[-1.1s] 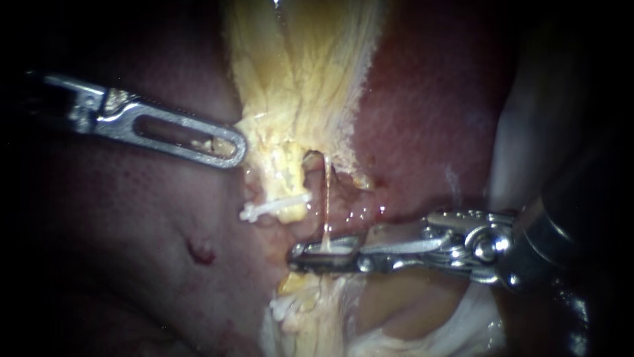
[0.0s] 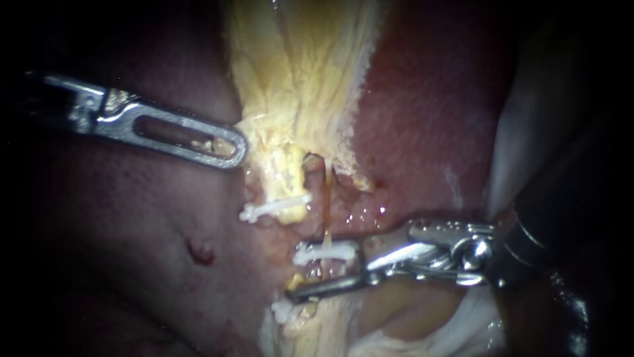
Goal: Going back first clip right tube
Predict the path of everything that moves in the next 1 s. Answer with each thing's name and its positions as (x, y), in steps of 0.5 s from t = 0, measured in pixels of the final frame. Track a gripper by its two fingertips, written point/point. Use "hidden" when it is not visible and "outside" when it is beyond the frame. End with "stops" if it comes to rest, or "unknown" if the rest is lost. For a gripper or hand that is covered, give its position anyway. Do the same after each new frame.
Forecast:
right gripper: (297, 247)/(287, 296) (338, 221)/(334, 276) (379, 189)/(380, 248)

